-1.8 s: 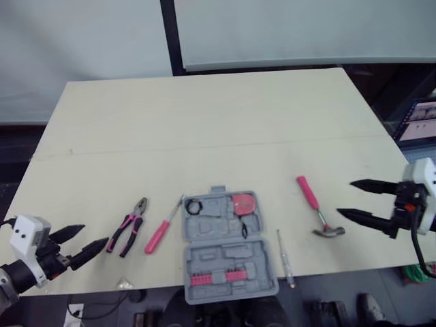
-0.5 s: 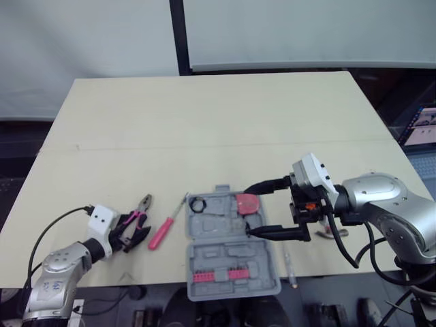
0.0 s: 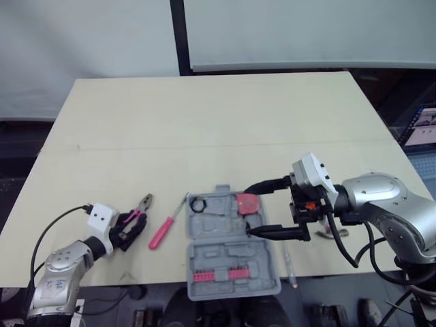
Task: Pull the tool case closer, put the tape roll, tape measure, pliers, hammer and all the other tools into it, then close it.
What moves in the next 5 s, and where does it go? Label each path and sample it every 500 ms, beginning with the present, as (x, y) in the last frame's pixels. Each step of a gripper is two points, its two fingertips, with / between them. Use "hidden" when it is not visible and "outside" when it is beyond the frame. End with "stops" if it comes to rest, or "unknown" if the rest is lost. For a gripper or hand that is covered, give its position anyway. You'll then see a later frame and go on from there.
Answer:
pink and black pliers: (134, 221) (129, 213) (175, 207) (212, 204) (217, 202) (220, 202) (218, 204) (216, 215) (215, 221) stops
left gripper: (135, 213)/(146, 220) (131, 206)/(142, 217) (181, 196)/(180, 217) (217, 196)/(215, 217) (224, 194)/(222, 214) (227, 193)/(225, 213) (224, 194)/(223, 221) (187, 203)/(187, 236) (167, 212)/(166, 245) stops
right gripper: (244, 191)/(247, 232) (248, 191)/(250, 231) (249, 185)/(251, 223) (235, 183)/(235, 211) (230, 194)/(232, 206) (231, 197)/(233, 206) (232, 202)/(233, 209) (233, 212)/(233, 218) (231, 217)/(231, 223) (229, 219)/(229, 224) (226, 219)/(226, 224)

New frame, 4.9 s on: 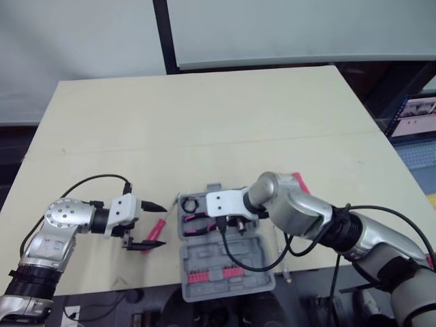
left gripper: (168, 211)/(166, 243) (169, 209)/(168, 242) (171, 207)/(171, 240) (173, 205)/(173, 238) (174, 203)/(174, 235) (176, 201)/(176, 234) (178, 201)/(177, 234) (167, 201)/(173, 232) (52, 233)/(73, 253) (109, 234)/(119, 263) (161, 235)/(162, 270)
right gripper: (228, 219)/(228, 225) (220, 216)/(220, 221) (211, 214)/(212, 217) (206, 212)/(207, 215) (213, 215)/(213, 218) (214, 217)/(214, 219) (215, 219)/(215, 221) (262, 202)/(259, 217) (414, 213)/(395, 238) (347, 211)/(339, 239) (285, 212)/(287, 244)

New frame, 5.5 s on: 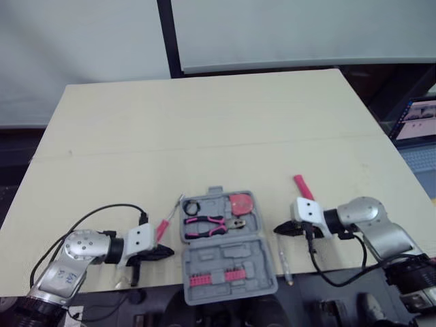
pink and black pliers: (214, 226) (214, 226) (218, 219) (222, 211) (222, 204) (221, 202) (220, 201) (219, 202) stops
grey tool case: (226, 248) (226, 248) (229, 239) (231, 231) (230, 222) (229, 220) stops
left gripper: (173, 251)/(174, 253) (181, 249)/(183, 251) (190, 235)/(191, 237) (196, 222)/(197, 224) (197, 215)/(198, 217) (196, 214)/(197, 216) (196, 213)/(196, 215) (146, 215)/(153, 225) (97, 217)/(110, 235) (58, 218)/(77, 238) (117, 210)/(130, 239)
right gripper: (274, 230)/(274, 232) (265, 233)/(265, 235) (264, 229)/(264, 231) (262, 224)/(263, 226) (262, 215)/(262, 217) (260, 213)/(261, 215) (259, 211)/(260, 213) (317, 207)/(311, 218) (374, 203)/(362, 223) (411, 205)/(393, 228) (364, 201)/(347, 227)

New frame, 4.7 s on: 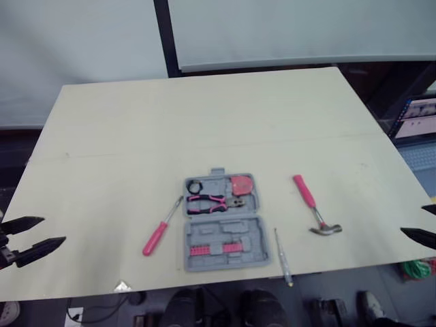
clear tester screwdriver: (285, 259) (285, 259) (285, 259) (282, 257) (282, 256) (282, 253) (281, 242) (281, 231) (281, 224) stops
left gripper: (45, 219)/(66, 238) (140, 211)/(145, 245) (196, 215)/(183, 261) (204, 214)/(190, 259) (206, 213)/(193, 257) (207, 211)/(195, 256) (209, 207)/(198, 252) (211, 204)/(201, 248) (212, 201)/(203, 245) (212, 200)/(205, 243) (213, 198)/(208, 240)
right gripper: (421, 207)/(400, 229) (348, 212)/(327, 233) (309, 238)/(278, 248) (292, 247)/(273, 253) (286, 253)/(279, 257) (285, 249)/(279, 254) (285, 240)/(278, 245) (284, 231)/(276, 236) (290, 214)/(279, 225) (291, 196)/(285, 218) (281, 196)/(279, 217)

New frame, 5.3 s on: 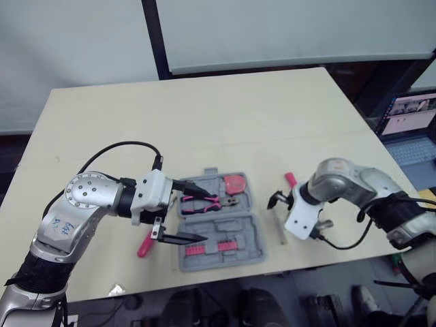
left gripper: (212, 196)/(208, 238) (213, 195)/(208, 237) (216, 195)/(209, 236) (217, 193)/(213, 234) (219, 195)/(214, 237) (221, 196)/(214, 236) (222, 196)/(214, 236) (220, 191)/(215, 232) (219, 190)/(215, 231) (219, 189)/(215, 230) (216, 191)/(211, 231)
right gripper: (288, 203)/(268, 208) (285, 216)/(268, 219) (283, 220)/(277, 223) (286, 218)/(284, 224) (282, 213)/(278, 218) (282, 205)/(273, 213) (310, 215)/(286, 227) (305, 228)/(283, 236) (292, 215)/(270, 221) (287, 212)/(269, 219) (279, 212)/(273, 216)

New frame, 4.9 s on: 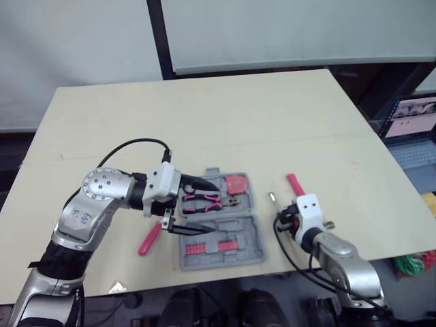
clear tester screwdriver: (281, 215) (257, 218) (233, 221) (213, 224) (210, 225) stops
left gripper: (220, 189)/(215, 230) (199, 199)/(195, 237) (177, 208)/(175, 245) (160, 215)/(159, 251) (162, 214)/(161, 250) (164, 214)/(163, 251) (166, 215)/(166, 251) (169, 209)/(168, 246) (170, 208)/(169, 243) (172, 206)/(170, 241) (137, 211)/(149, 238)
right gripper: (284, 211)/(277, 215) (261, 214)/(257, 219) (238, 218)/(236, 223) (219, 220)/(219, 226) (215, 222)/(215, 227) (210, 224)/(210, 229) (204, 226)/(204, 231) (203, 218)/(203, 221) (204, 220)/(204, 223) (205, 222)/(205, 224) (296, 193)/(281, 213)

